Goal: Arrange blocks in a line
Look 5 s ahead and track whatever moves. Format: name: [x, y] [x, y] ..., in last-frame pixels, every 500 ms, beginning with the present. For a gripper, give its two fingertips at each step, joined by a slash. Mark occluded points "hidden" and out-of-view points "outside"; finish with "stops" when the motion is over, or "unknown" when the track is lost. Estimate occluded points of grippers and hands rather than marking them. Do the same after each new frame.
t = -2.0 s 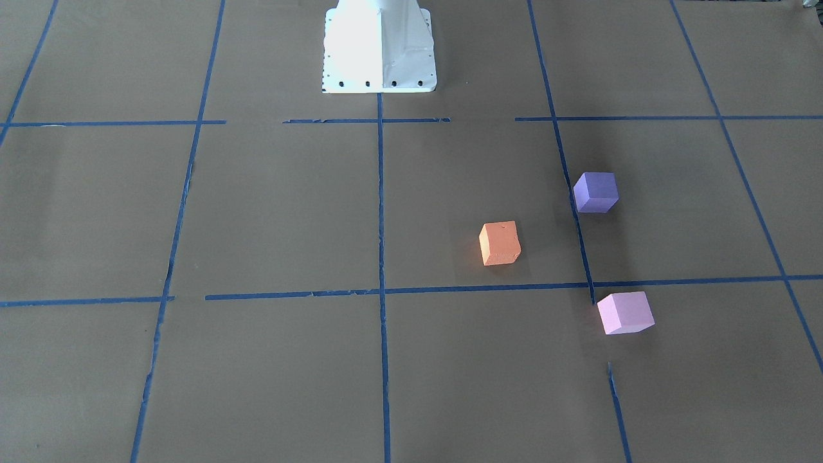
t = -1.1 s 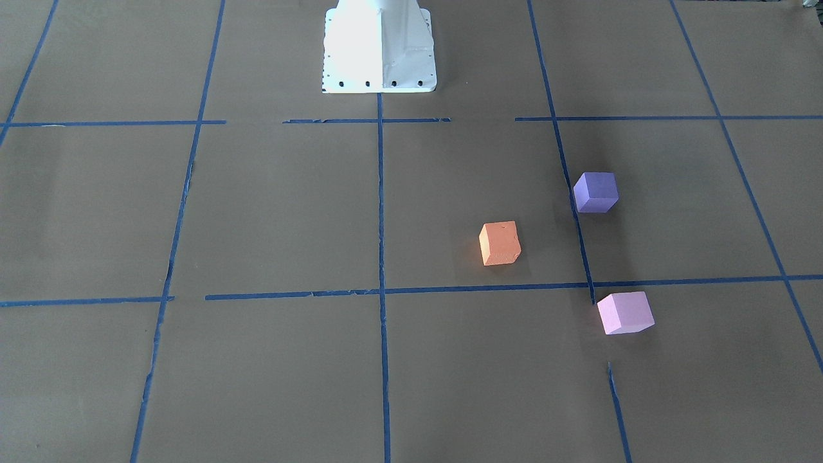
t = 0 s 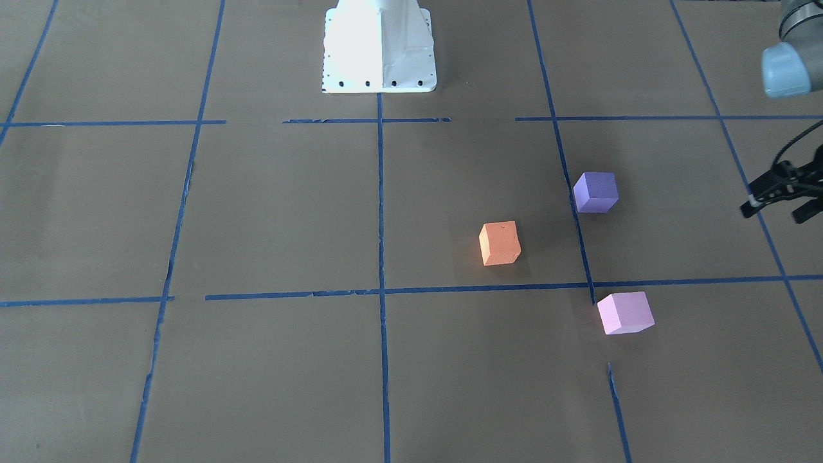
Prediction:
robot's left gripper: [784, 226]/[734, 220] [628, 254]/[578, 244] [552, 260]/[502, 248] [523, 244]/[476, 240] [523, 242]/[478, 242] [519, 242]/[475, 244] [516, 248]/[472, 248] stops

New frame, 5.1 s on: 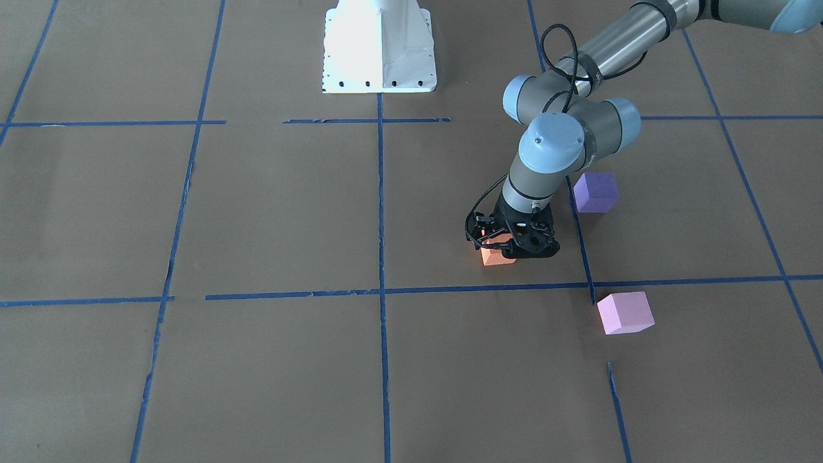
orange block: [499, 243] [505, 247] [553, 243] [604, 240] [638, 237] [618, 240] [604, 243] stops
robot's left gripper: [519, 251]/[476, 252] [515, 256]/[487, 257] [589, 253]/[559, 256] [672, 234]/[643, 235] [645, 246]/[618, 248] [613, 250]/[589, 250] [613, 253]/[588, 254] [614, 259]/[590, 259] stops

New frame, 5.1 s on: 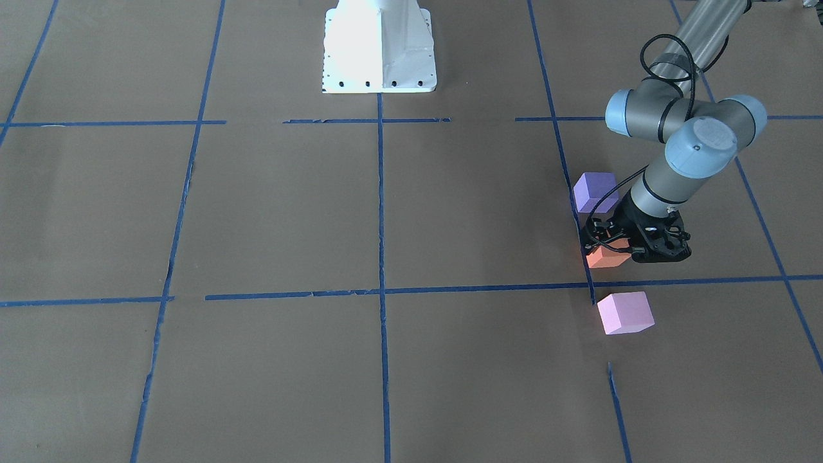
robot's left gripper: [623, 258]/[587, 258] [630, 256]/[587, 256] [660, 246]/[614, 246] [727, 229]/[677, 230] outside/[815, 214] outside outside outside outside outside outside

